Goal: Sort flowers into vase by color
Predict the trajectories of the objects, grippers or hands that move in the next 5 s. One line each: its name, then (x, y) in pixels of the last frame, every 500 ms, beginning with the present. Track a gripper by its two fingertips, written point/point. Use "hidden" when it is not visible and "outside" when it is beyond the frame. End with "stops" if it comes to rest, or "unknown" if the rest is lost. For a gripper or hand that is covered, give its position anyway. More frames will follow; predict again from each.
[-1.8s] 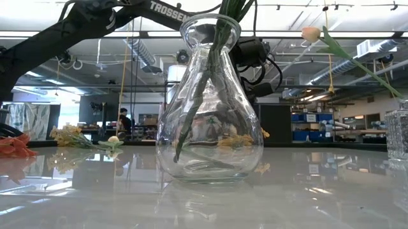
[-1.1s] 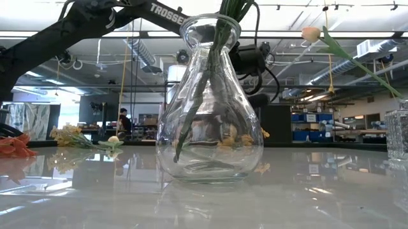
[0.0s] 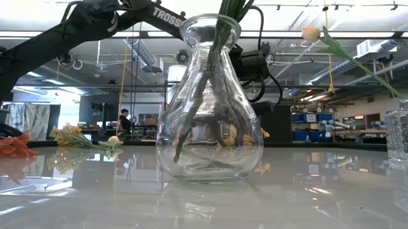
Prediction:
yellow flower bunch: (233, 141) (235, 140) (238, 139) (247, 134) (252, 121) (255, 95) (254, 61) (250, 36) (244, 27) (241, 25) (238, 24)
robot's left gripper: (231, 151)/(249, 149) (233, 151)/(243, 151) (234, 150)/(239, 150) (238, 144)/(241, 143) (238, 122)/(241, 121) (232, 100)/(235, 99) (232, 67)/(234, 66) (227, 46)/(229, 45) (215, 36)/(217, 35) (216, 40)/(217, 39) (220, 37)/(221, 37)

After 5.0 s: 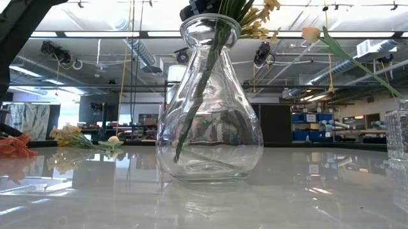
yellow flower bunch: (238, 24) (215, 16) (205, 10) (198, 9) (180, 16) (173, 18) hidden hidden hidden (179, 5) (185, 4)
robot's left gripper: (220, 37)/(221, 37) (196, 37)/(196, 36) (194, 28)/(195, 27) (197, 17)/(198, 16) outside outside outside outside outside outside outside

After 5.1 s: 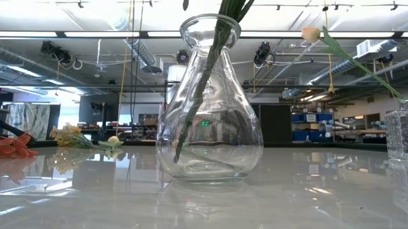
yellow flower bunch: (186, 4) (194, 5) (205, 19) (207, 20) (204, 22) (201, 31) (196, 50) (193, 62) (194, 65) stops
round clear glass vase: (210, 107) (210, 107) (210, 107) (210, 107) (204, 106) (201, 105) stops
flower bunch with dark green stem: (211, 64) (211, 64) (211, 64) (211, 64) (205, 64) (201, 64) stops
robot's left gripper: outside outside outside outside outside outside outside outside outside (147, 19)/outside (117, 48)/(96, 28)

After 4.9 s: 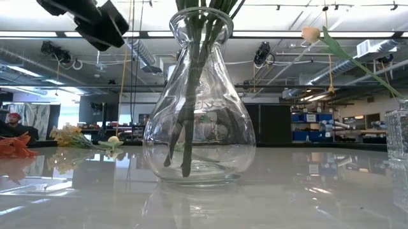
yellow flower bunch: (194, 67) (205, 58) (209, 54) stops
robot's left gripper: (121, 43)/(97, 20) (114, 61)/(105, 47) (119, 82)/(122, 76) (106, 99)/(118, 97) (96, 105)/(112, 102) (84, 107)/(100, 106) (73, 120)/(90, 121) (79, 125)/(96, 125) (76, 132)/(93, 134) (69, 141)/(87, 143) (72, 143)/(87, 144)

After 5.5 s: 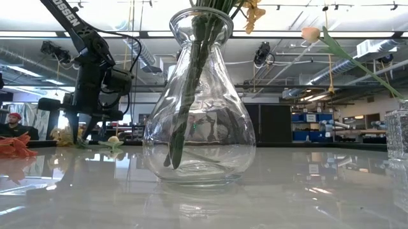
yellow flower bunch: (71, 137) (71, 137) (73, 136) (79, 128) (99, 107) (121, 83) (134, 57) (141, 22) hidden hidden hidden
robot's left gripper: (77, 143)/(83, 144) (79, 143)/(82, 144) (76, 138)/(78, 138) (81, 121)/(84, 121) (93, 103)/(96, 102) (109, 82)/(111, 80) (129, 57)/(131, 55) (134, 28)/(134, 27) outside outside outside

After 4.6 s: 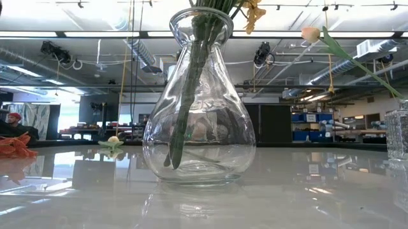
yellow flower bunch: hidden hidden hidden hidden hidden hidden hidden (191, 4) (187, 7) (189, 14) (191, 20)

